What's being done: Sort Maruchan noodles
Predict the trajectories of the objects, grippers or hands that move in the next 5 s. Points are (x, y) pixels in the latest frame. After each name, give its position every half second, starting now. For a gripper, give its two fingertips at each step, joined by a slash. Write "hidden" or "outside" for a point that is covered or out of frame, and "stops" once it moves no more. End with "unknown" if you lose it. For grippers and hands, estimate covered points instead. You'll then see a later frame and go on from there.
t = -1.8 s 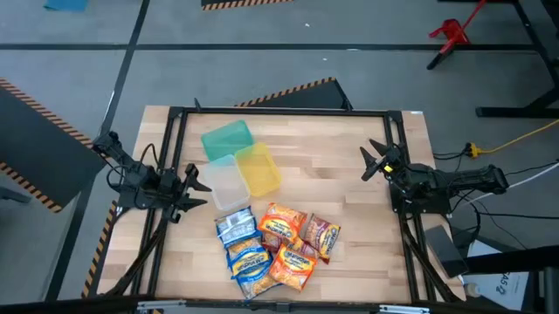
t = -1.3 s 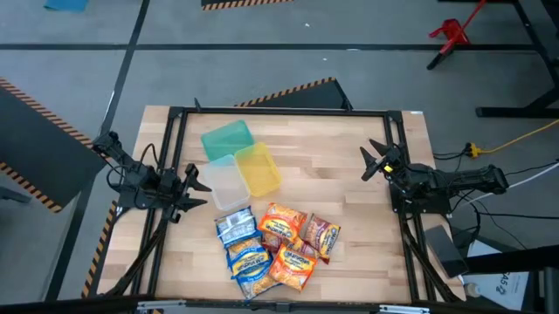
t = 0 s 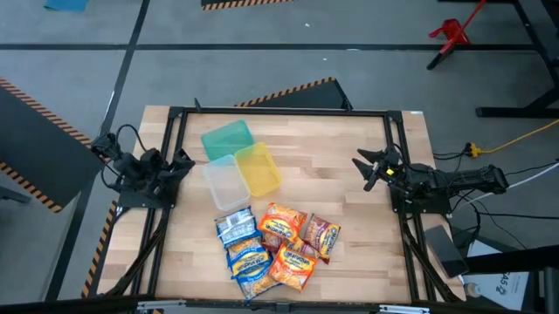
robot's left gripper: (194, 163)/(188, 171) (196, 159)/(191, 166) (188, 149)/(183, 156) (189, 145)/(183, 152) (221, 168)/(219, 180) (260, 202)/(261, 218) (271, 213)/(272, 232) (271, 220)/(267, 236) (268, 211)/(265, 226) (272, 208)/(269, 223) (272, 208)/(270, 219)
robot's right gripper: (353, 159)/(358, 151) (353, 159)/(357, 152) (351, 165)/(354, 157) (357, 165)/(356, 157) (361, 170)/(359, 159) (349, 178)/(350, 168) stops

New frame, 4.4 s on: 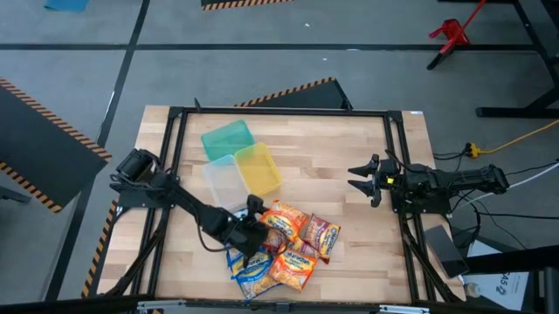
orange Maruchan noodle packet: (285, 221) (286, 218) (287, 215) (289, 214) (286, 201) (270, 173) (240, 143) (221, 124) (222, 124) (226, 127) (228, 132)
robot's left gripper: (270, 210)/(267, 225) (272, 208)/(270, 220) (272, 211)/(272, 214) (279, 215)/(279, 215) (287, 195)/(287, 195) (271, 167)/(271, 167) (238, 132)/(238, 132) (222, 111)/(222, 111) (223, 115)/(223, 115) (229, 119)/(229, 119) (234, 130)/(235, 130)

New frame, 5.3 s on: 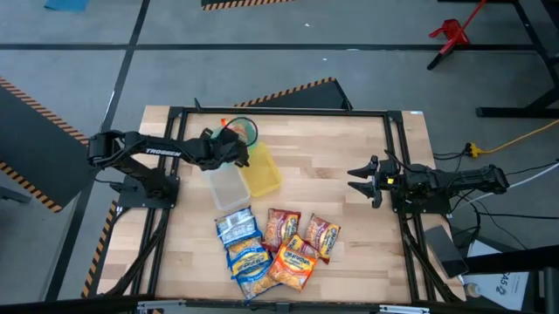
orange Maruchan noodle packet: (293, 267) (293, 267) (293, 267) (293, 267) (293, 267) (293, 267) (292, 269) (295, 266) (301, 252) (297, 218) (273, 172)
robot's left gripper: (230, 140)/(233, 142) (238, 149)/(243, 152) (278, 210)/(277, 218) (286, 242)/(283, 254) (286, 239)/(284, 254) (284, 245)/(284, 260) (284, 249)/(284, 257) (289, 252)/(289, 252) (300, 242)/(300, 242) (300, 220)/(300, 220) (266, 161)/(266, 161)
robot's right gripper: (348, 183)/(348, 173) (348, 183)/(348, 173) (345, 191)/(345, 181) stops

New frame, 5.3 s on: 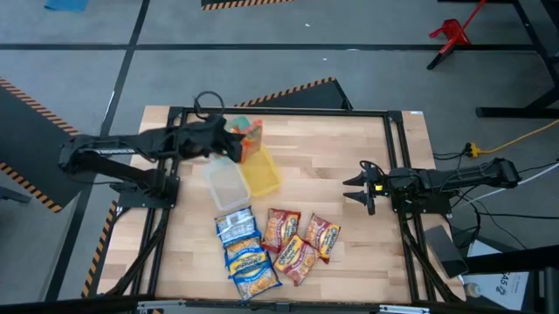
orange Maruchan noodle packet: (246, 141) (230, 129) (229, 131) (228, 135) stops
robot's left gripper: (245, 134)/(245, 134) (230, 116)/(230, 116) (227, 120)/(227, 120) (224, 127)/(224, 127) (216, 134)/(219, 134) (203, 132)/(208, 132) (231, 160)/(231, 163) (241, 212)/(239, 217) (262, 266)/(260, 273) (277, 264)/(277, 271) (258, 281)/(257, 290)

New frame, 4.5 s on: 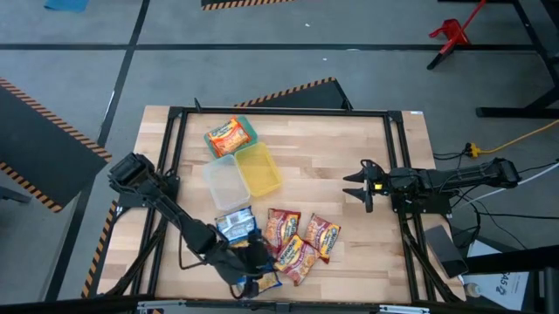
blue Maruchan noodle packet: (245, 256) (245, 256) (245, 256) (245, 256) (245, 256) (246, 255) (247, 253) (248, 247) (251, 236) (255, 225) (261, 202)
robot's left gripper: (277, 264)/(277, 271) (258, 281)/(257, 290) (237, 301)/(237, 312) (227, 285)/(231, 296) (228, 262)/(231, 274) (233, 265)/(236, 277) (233, 261)/(234, 269) (236, 267)/(236, 267) (241, 251)/(241, 251) (241, 235)/(241, 235) (252, 210)/(252, 210)

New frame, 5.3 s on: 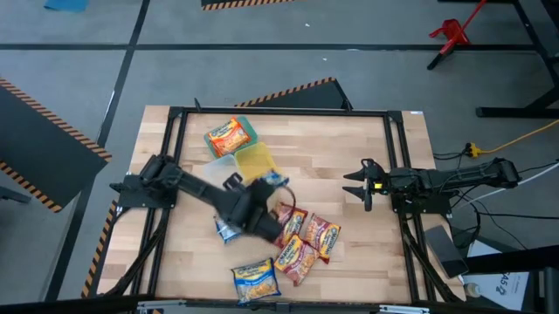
blue Maruchan noodle packet: (266, 184) (260, 166) (249, 158) (239, 155) (245, 157) (250, 161) stops
robot's left gripper: (257, 190)/(257, 190) (256, 166)/(256, 166) (254, 163)/(254, 163) (245, 163)/(245, 163) (254, 162)/(258, 163) (264, 176)/(270, 178) (259, 156)/(264, 159) (255, 164)/(259, 167) (225, 176)/(229, 179) (221, 180)/(225, 182) (224, 174)/(228, 177)
robot's right gripper: (343, 187)/(344, 177) (342, 189)/(343, 179) (341, 190)/(343, 180) (341, 190)/(343, 180) (341, 190)/(343, 180) (341, 190)/(343, 180) (340, 173)/(343, 163) (305, 169)/(309, 157) (276, 155)/(280, 145) (274, 158)/(277, 147) (276, 160)/(279, 150)

